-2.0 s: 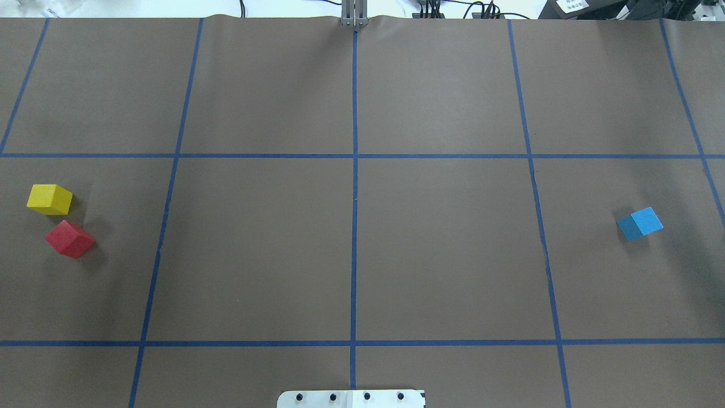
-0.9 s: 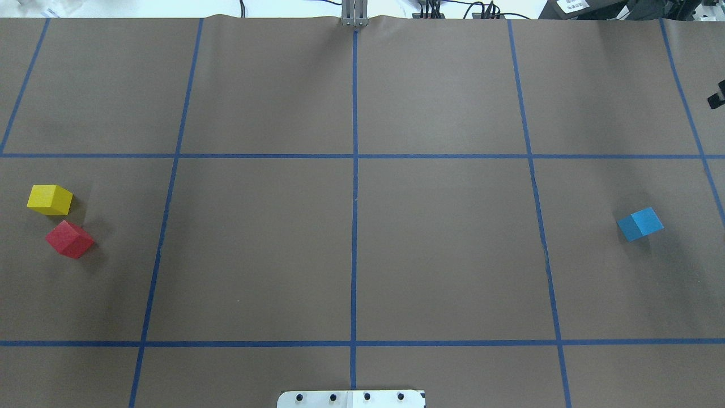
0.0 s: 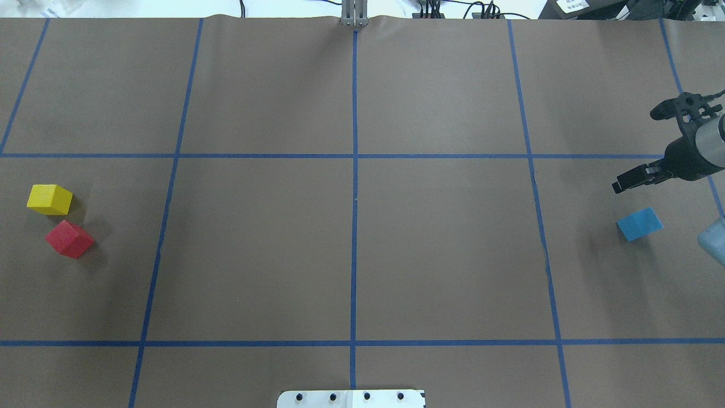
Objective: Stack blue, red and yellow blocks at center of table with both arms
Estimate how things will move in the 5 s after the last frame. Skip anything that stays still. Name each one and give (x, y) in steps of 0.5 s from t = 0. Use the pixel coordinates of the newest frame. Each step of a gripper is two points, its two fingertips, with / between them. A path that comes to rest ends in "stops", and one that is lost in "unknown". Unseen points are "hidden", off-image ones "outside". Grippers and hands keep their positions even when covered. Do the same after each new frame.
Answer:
blue block: (640, 224) (640, 224) (640, 224) (609, 194) (556, 142) (462, 113) (359, 144) (331, 187) (349, 190) (356, 191) (356, 192)
robot's right gripper: (615, 188)/(651, 179) (619, 205)/(655, 196) (616, 221)/(650, 212) (621, 220)/(641, 215) (559, 152)/(580, 150) (446, 110)/(470, 107) (348, 155)/(372, 153) (322, 191)/(346, 188) (340, 192)/(363, 190) (339, 181)/(369, 181) (341, 144)/(387, 150)

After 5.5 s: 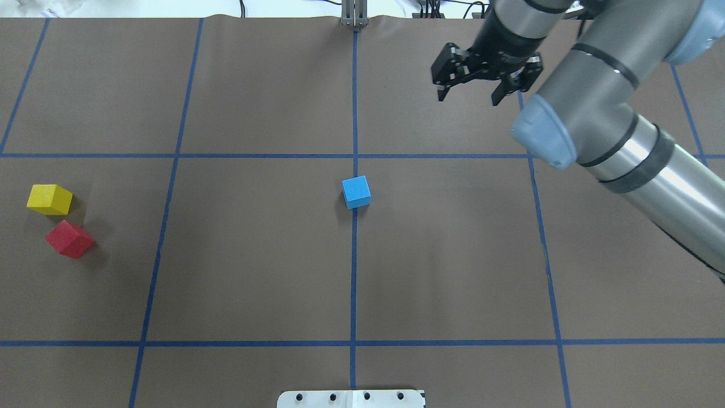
red block: (70, 239) (70, 239) (70, 239) (70, 239) (70, 239) (71, 240) (71, 240) (134, 221) (212, 198) (290, 175) (348, 165)
robot's left gripper: outside outside/(9, 134) outside/(20, 180) (14, 227)/(61, 203) (35, 243)/(80, 221) (43, 245)/(87, 224) (56, 241)/(88, 226) (64, 236)/(90, 225) (133, 192)/(163, 185) (273, 167)/(301, 164) (335, 159)/(360, 155)
robot's right gripper: (445, 99)/(494, 102) (588, 103)/(631, 95) (617, 108)/(661, 99) (618, 108)/(661, 99) (617, 108)/(661, 100) (618, 108)/(661, 100) (621, 106)/(664, 98) (622, 105)/(666, 98) (625, 106)/(670, 99) (650, 102)/(696, 97) (665, 101)/(712, 97)

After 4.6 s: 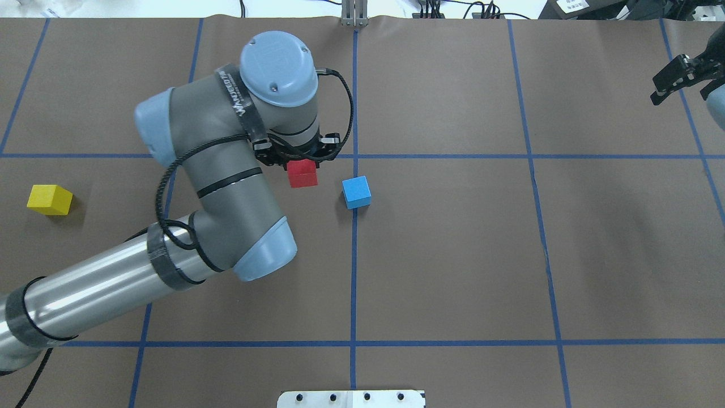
red block: (301, 171) (350, 167) (361, 178) stops
robot's left gripper: (288, 164)/(315, 162) (339, 160)/(363, 156) (347, 175)/(371, 168) (345, 178)/(369, 173) (345, 179)/(368, 173) (344, 179)/(368, 174) (337, 182)/(377, 173) (333, 164)/(376, 153) (207, 136)/(258, 132) (76, 159)/(124, 159) (30, 186)/(75, 188)

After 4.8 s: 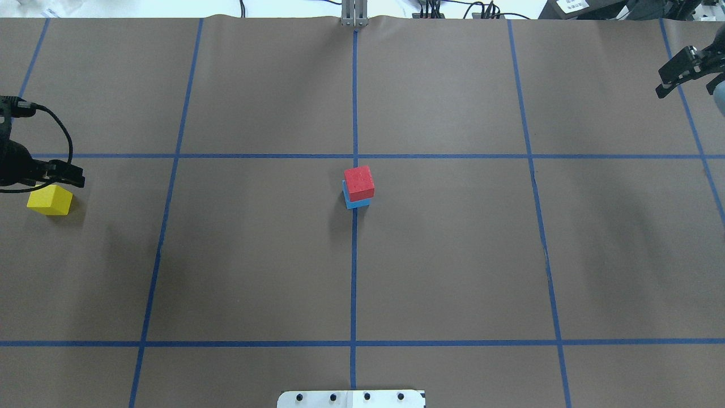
yellow block: (50, 199) (50, 199) (49, 200) (48, 201) (48, 201) (48, 201) (48, 201) (47, 201) (63, 185) (121, 133) (260, 115)
robot's left gripper: (38, 181)/(83, 182) (21, 187)/(66, 191) (14, 188)/(58, 192) (18, 190)/(61, 194) (23, 188)/(64, 192) (26, 188)/(65, 192) (25, 189)/(64, 193) (36, 190)/(62, 192) (47, 181)/(71, 184) (109, 119)/(138, 119) (277, 108)/(305, 102)

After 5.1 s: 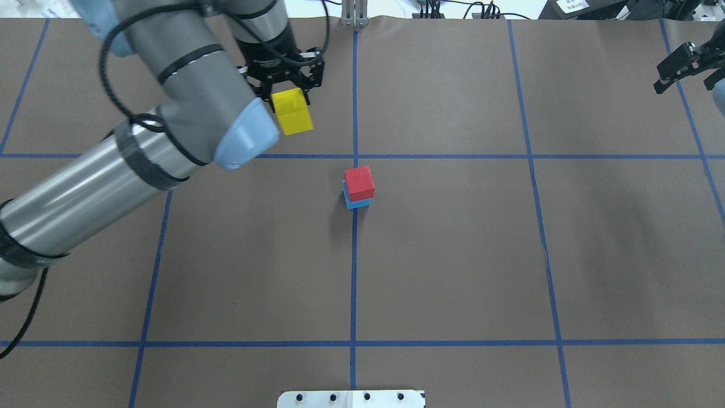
yellow block: (291, 111) (356, 131) (350, 141) (349, 154) (355, 163) (358, 171) stops
robot's left gripper: (307, 110)/(335, 103) (346, 131)/(371, 123) (333, 139)/(358, 132) (334, 151)/(359, 144) (340, 159)/(365, 153) (342, 168)/(368, 161) (343, 168)/(369, 162) (343, 169)/(369, 162) (337, 169)/(375, 159) (333, 163)/(380, 151) (217, 156)/(269, 151)

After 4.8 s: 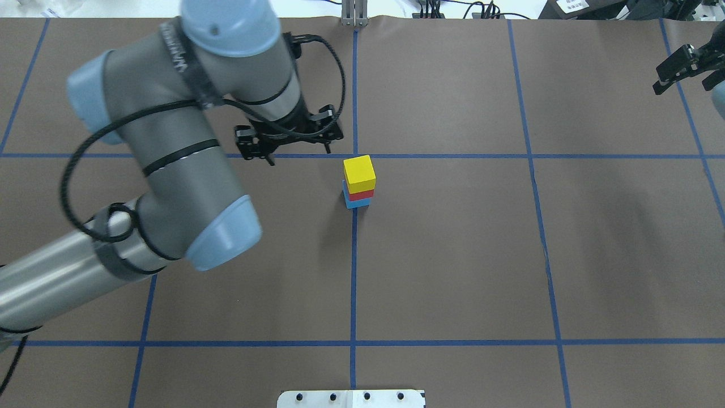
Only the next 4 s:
robot's left gripper: (273, 159)/(324, 149) (86, 124)/(140, 132) outside outside outside outside outside outside outside
robot's right gripper: (658, 92)/(704, 88) (693, 102)/outside outside outside outside outside outside outside outside

